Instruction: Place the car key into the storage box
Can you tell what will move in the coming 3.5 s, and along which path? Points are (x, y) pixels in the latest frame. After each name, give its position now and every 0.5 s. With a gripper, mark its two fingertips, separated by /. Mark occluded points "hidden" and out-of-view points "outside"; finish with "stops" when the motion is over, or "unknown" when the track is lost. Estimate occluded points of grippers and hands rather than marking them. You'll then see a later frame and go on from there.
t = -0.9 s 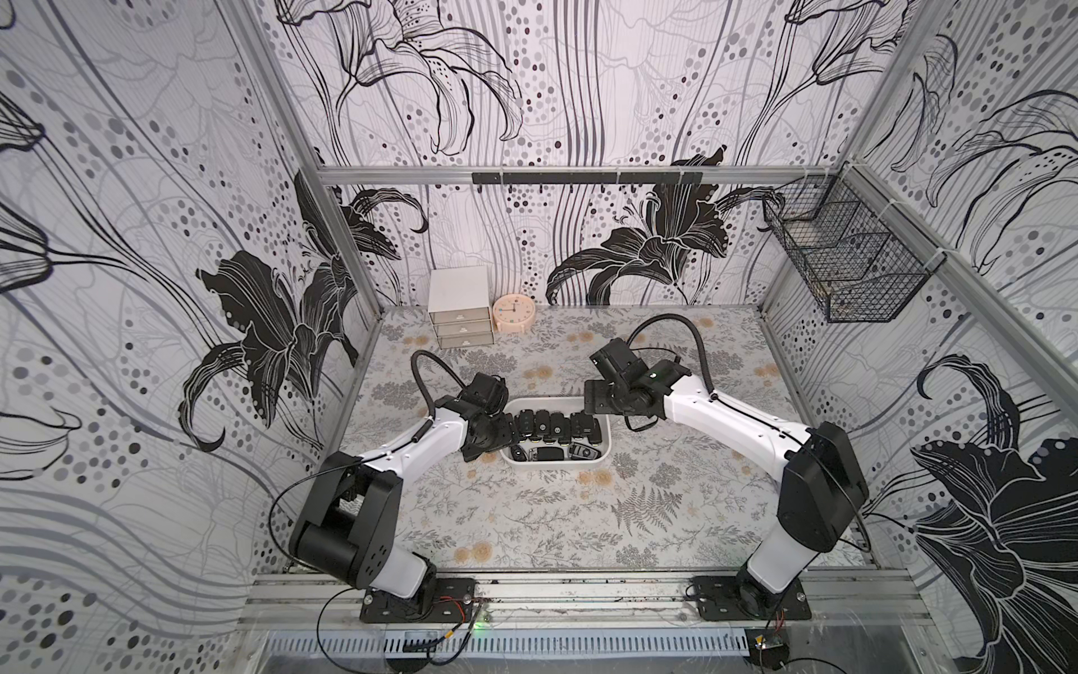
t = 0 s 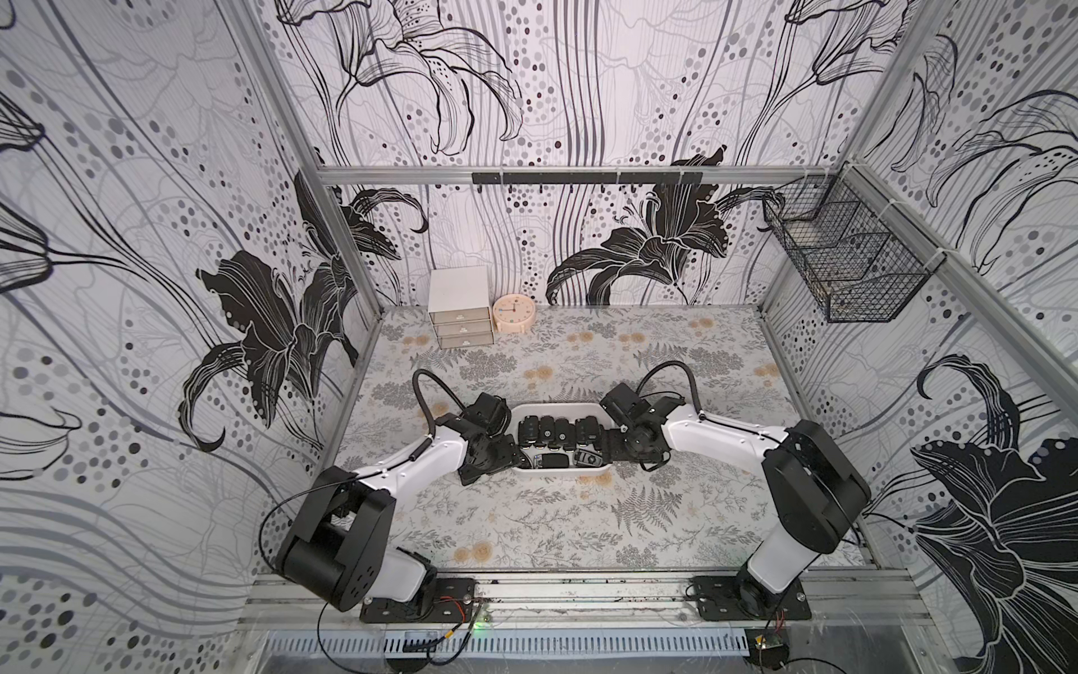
white storage box with car keys: (561, 436) (571, 461) (578, 477) stops
left gripper: (520, 458)/(510, 462) (534, 485)/(522, 488) (536, 500)/(524, 505) (531, 484)/(519, 490) (515, 443)/(504, 448) (489, 409)/(477, 411) (473, 409)/(462, 410) (456, 409)/(446, 410)
right gripper: (606, 452)/(613, 443) (619, 473)/(626, 465) (628, 490)/(635, 482) (627, 484)/(631, 470) (640, 459)/(641, 442) (662, 437)/(664, 420) (675, 434)/(677, 419) (688, 430)/(690, 417)

